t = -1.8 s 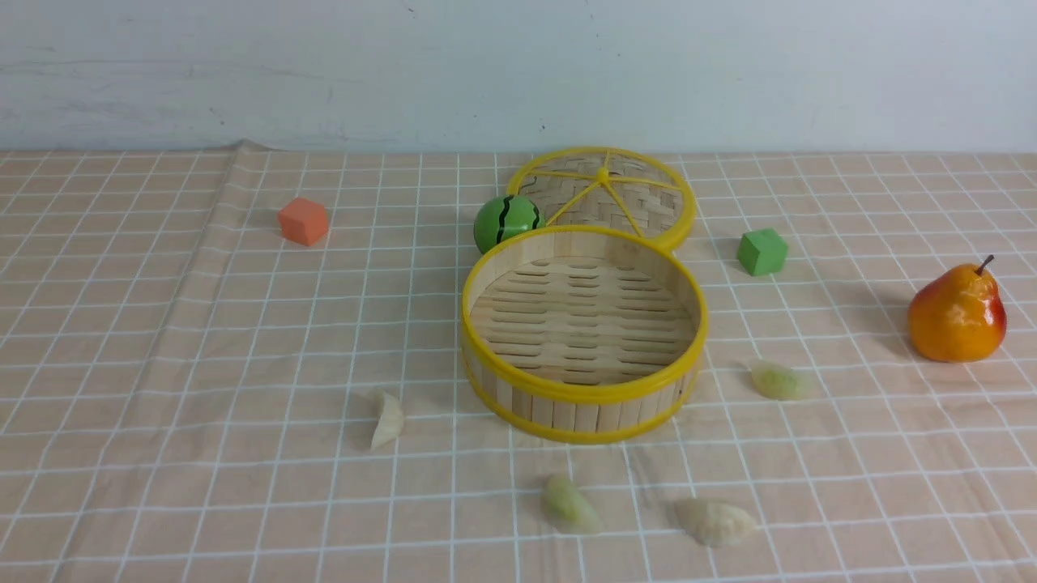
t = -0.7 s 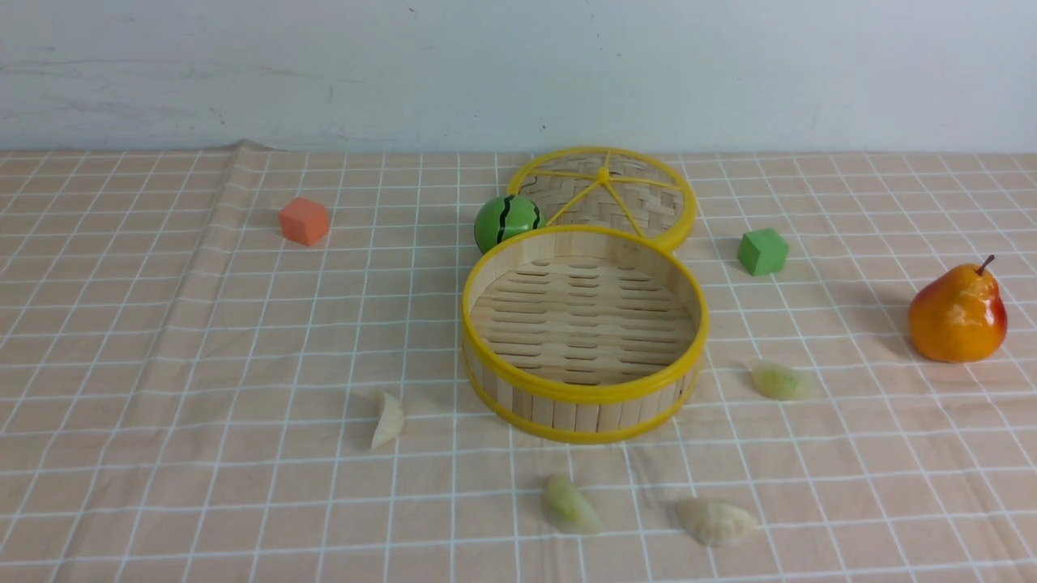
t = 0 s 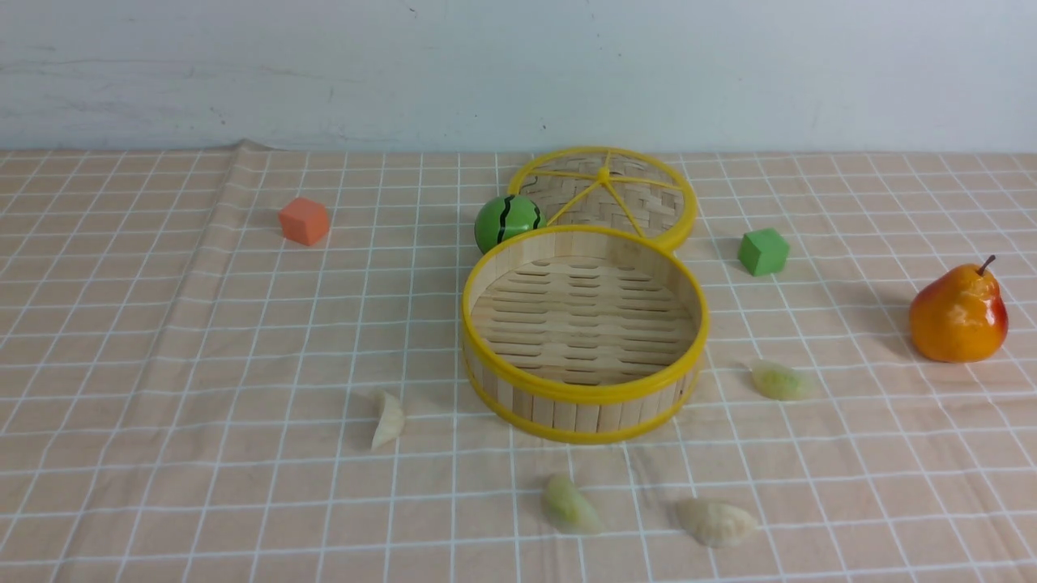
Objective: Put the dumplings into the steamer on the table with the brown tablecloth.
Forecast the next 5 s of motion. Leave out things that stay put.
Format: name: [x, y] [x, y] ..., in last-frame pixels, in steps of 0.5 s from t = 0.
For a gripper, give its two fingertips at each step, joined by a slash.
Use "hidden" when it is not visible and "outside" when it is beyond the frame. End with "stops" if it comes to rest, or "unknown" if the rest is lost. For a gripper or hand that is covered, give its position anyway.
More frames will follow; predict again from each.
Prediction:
small white dumpling: [387, 421] [387, 421] [387, 421] [387, 421] [387, 421] [387, 421] [387, 421] [402, 343] [595, 293] [598, 316] [598, 316]
robot's left gripper: outside outside outside [66, 541]/[67, 541] [77, 477]/[77, 477] [337, 404]/[412, 421] [361, 409]/[422, 416] [402, 339]/[428, 343] [598, 289]/[623, 293] [581, 292]/[638, 301] [527, 183]/[616, 191]
robot's right gripper: outside outside outside outside [881, 540]/[882, 539] [961, 581]/[962, 581] [986, 576]/[988, 573] [980, 575]/[984, 572] [969, 579]/[974, 574] [964, 581]/[971, 575] [1001, 567]/[1008, 560]

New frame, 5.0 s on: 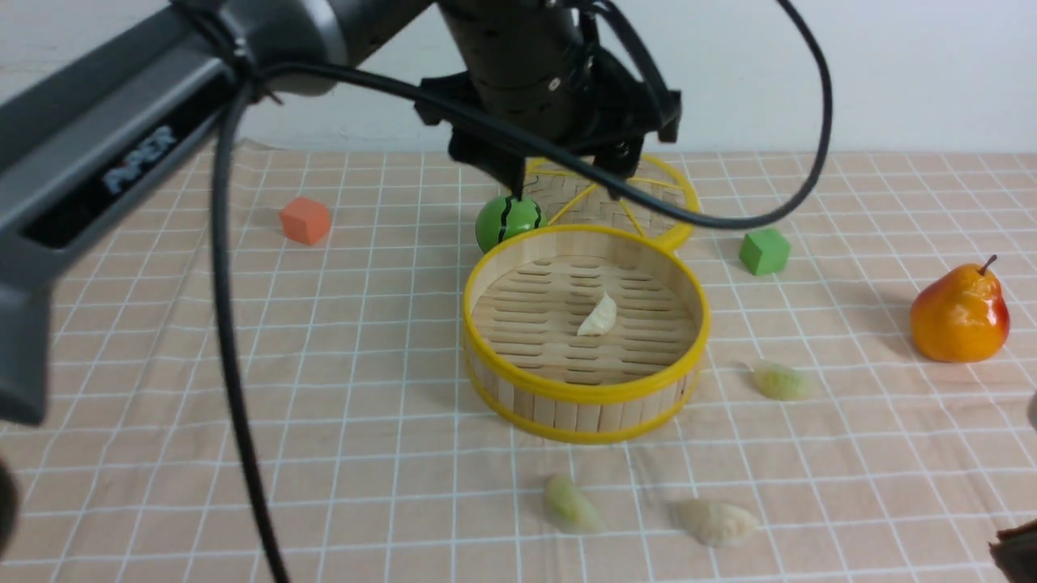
pale green dumpling: [569, 504] [569, 504] [569, 511] [567, 499] [544, 353] [530, 302] [530, 316] stops
robot's left gripper: [527, 183]/[616, 191] [531, 474]/[621, 482] [523, 507]/[596, 497] [550, 518]/[581, 515] [569, 289]/[601, 291] [516, 312]/[541, 315] [465, 204]/[524, 201] [349, 48]/[349, 48] [173, 436]/[173, 436] [50, 522]/[50, 522] [48, 513]/[48, 513]
robot's right gripper: [1001, 567]/[1008, 560] outside outside outside outside outside [927, 529]/[939, 519] [756, 495]/[762, 488] [696, 526]/[720, 464] [707, 505]/[718, 474] [587, 291]/[613, 273]

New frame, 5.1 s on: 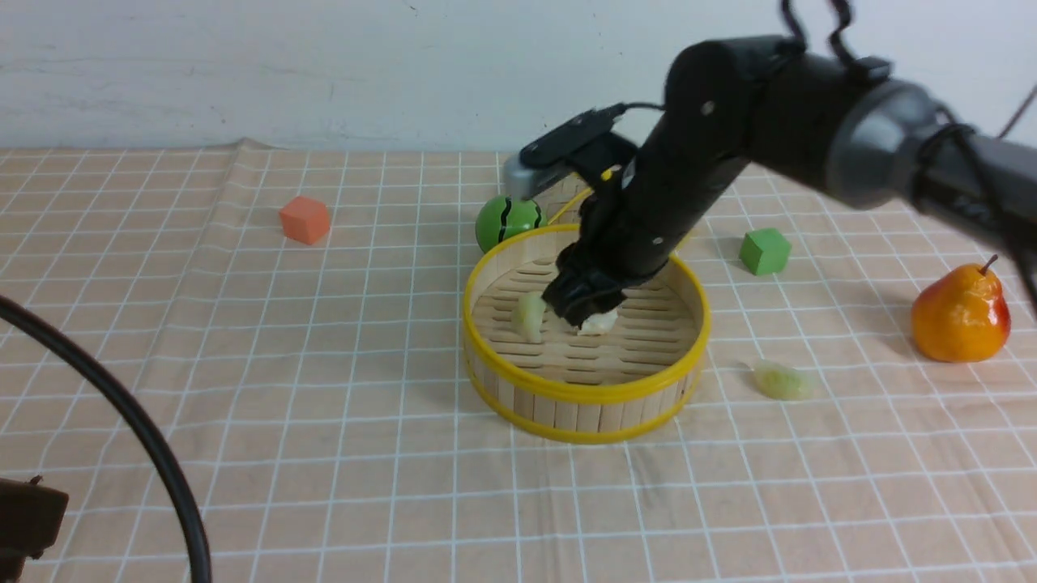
pale green dumpling: [781, 382] [781, 382] [781, 382] [783, 380] [794, 366] [704, 315] [646, 324] [642, 332] stops
robot's left gripper: [47, 516]/[47, 516] [34, 538]/[35, 538] [30, 535]/[34, 537] [37, 523]/[43, 525] [43, 527]/[50, 529] [43, 526]/[51, 528] [26, 554]/[37, 557] outside outside stops
robot's right gripper: [571, 311]/[595, 292] [554, 366]/[594, 336] [714, 244]/[765, 210] [779, 383]/[808, 346] [765, 392]/[776, 376] [632, 241]/[650, 227] [621, 323]/[642, 309] [637, 259]/[670, 238] [694, 179]/[694, 179] [778, 161]/[779, 159] [906, 114]/[909, 111]

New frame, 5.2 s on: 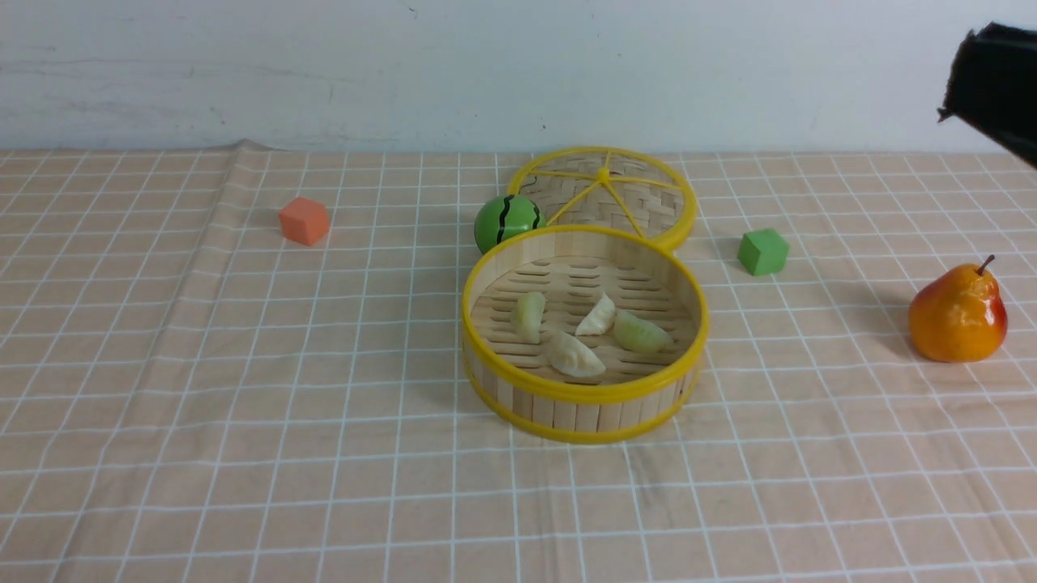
robot's right gripper: [948, 67]/[952, 63] outside outside outside outside outside stops

